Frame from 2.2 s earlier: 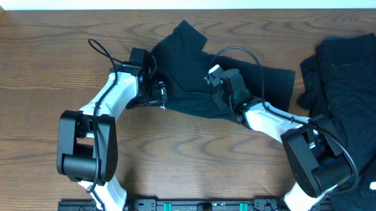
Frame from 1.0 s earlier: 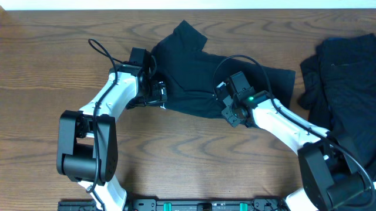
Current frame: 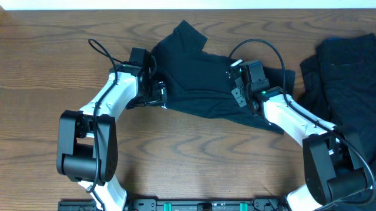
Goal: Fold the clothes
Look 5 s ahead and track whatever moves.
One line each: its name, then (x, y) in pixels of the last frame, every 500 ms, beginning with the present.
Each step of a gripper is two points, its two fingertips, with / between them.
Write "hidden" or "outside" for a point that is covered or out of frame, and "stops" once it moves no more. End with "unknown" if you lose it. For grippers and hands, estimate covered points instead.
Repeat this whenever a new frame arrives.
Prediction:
robot's right gripper: (239, 88)/(248, 83) (248, 104)/(257, 98) (252, 113)/(259, 108) (256, 114)/(257, 113) (264, 103)/(268, 102) (261, 99)/(269, 96) (266, 107)/(275, 103) (267, 115)/(273, 113) (275, 114)/(275, 114) (282, 102)/(282, 102) (280, 97)/(281, 96)

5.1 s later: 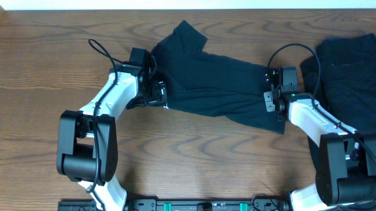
robot's left gripper: (138, 103)/(163, 98) (138, 103)/(163, 98) (138, 103)/(163, 98) (138, 103)/(163, 98) (138, 103)/(163, 98) (138, 103)/(163, 98) (138, 103)/(163, 98) (138, 100)/(163, 96) (120, 98)/(142, 83) (117, 109)/(121, 89) (125, 113)/(122, 93)
robot's right gripper: (280, 95)/(280, 95) (287, 91)/(287, 91) (287, 100)/(291, 101) (281, 102)/(288, 103) (284, 101)/(284, 101) (287, 96)/(287, 96) (280, 90)/(306, 93) (282, 91)/(312, 97) (279, 93)/(308, 99) stops

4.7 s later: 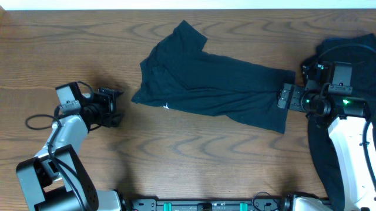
robot's left gripper: (122, 112)/(122, 92) (131, 109)/(128, 90) (135, 103)/(131, 88) (137, 101)/(135, 93) (134, 91)/(133, 87) (132, 99)/(133, 94) (121, 102)/(124, 97) (130, 91)/(130, 91) (140, 99)/(140, 99) (135, 104)/(135, 104) (129, 111)/(130, 110)

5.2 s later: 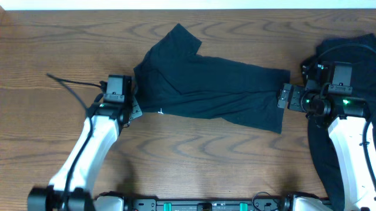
dark teal t-shirt: (205, 86) (205, 86) (205, 86) (205, 86) (205, 86) (204, 90) (203, 96) (202, 101) (206, 104) stops
robot's left gripper: (125, 110)/(125, 110) (123, 113)/(124, 113) (135, 115)/(135, 114) (134, 90)/(134, 90) (137, 97)/(137, 97) (134, 107)/(135, 107) (132, 122)/(133, 122) (131, 132)/(132, 131) (124, 117)/(128, 115) (132, 102)/(135, 101) (137, 63)/(142, 62)
robot's right gripper: (279, 93)/(308, 99) (279, 89)/(308, 94) (276, 107)/(294, 112) (274, 119)/(282, 121) (265, 117)/(265, 117) (260, 124)/(260, 124) (266, 126)/(267, 126) (266, 126)/(272, 127) (263, 122)/(280, 127) (261, 99)/(285, 104) (274, 76)/(294, 80)

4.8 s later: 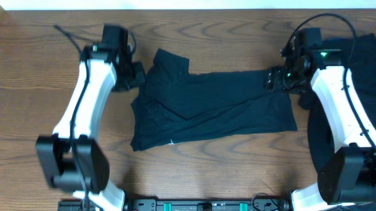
robot's left gripper: (135, 81)/(138, 80) (142, 64)/(152, 62) (155, 54)/(168, 56) (155, 57)/(168, 59) (158, 58)/(166, 59) (161, 59)/(163, 59) stops
robot's right gripper: (267, 82)/(289, 86) (274, 75)/(295, 79) (269, 84)/(289, 88) (269, 84)/(289, 88) (268, 80)/(290, 82) (269, 76)/(291, 77) (272, 71)/(294, 72) (266, 72)/(288, 73) (270, 67)/(291, 67) stops

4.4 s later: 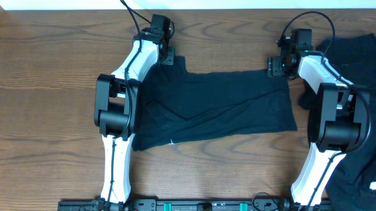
dark teal t-shirt: (206, 104) (206, 104) (206, 104) (206, 104) (206, 104) (206, 104) (206, 104) (207, 106) (208, 114) (207, 119) (207, 121)
robot's left gripper: (161, 59)/(163, 59) (161, 59)/(163, 60) (159, 60)/(161, 60) (160, 60)/(161, 60) (159, 60)/(161, 60) (159, 60)/(161, 61) (156, 66)/(157, 66) (148, 64)/(149, 64) (142, 94)/(143, 94) (144, 114)/(145, 114) (144, 119)/(145, 119)
robot's right gripper: (270, 68)/(288, 67) (269, 68)/(290, 68) (277, 69)/(294, 69) (272, 72)/(293, 70) (269, 73)/(288, 69) (274, 70)/(279, 69) (276, 69)/(276, 69) (274, 75)/(274, 75) (278, 91)/(278, 91) (288, 105)/(288, 105) (286, 120)/(286, 120)

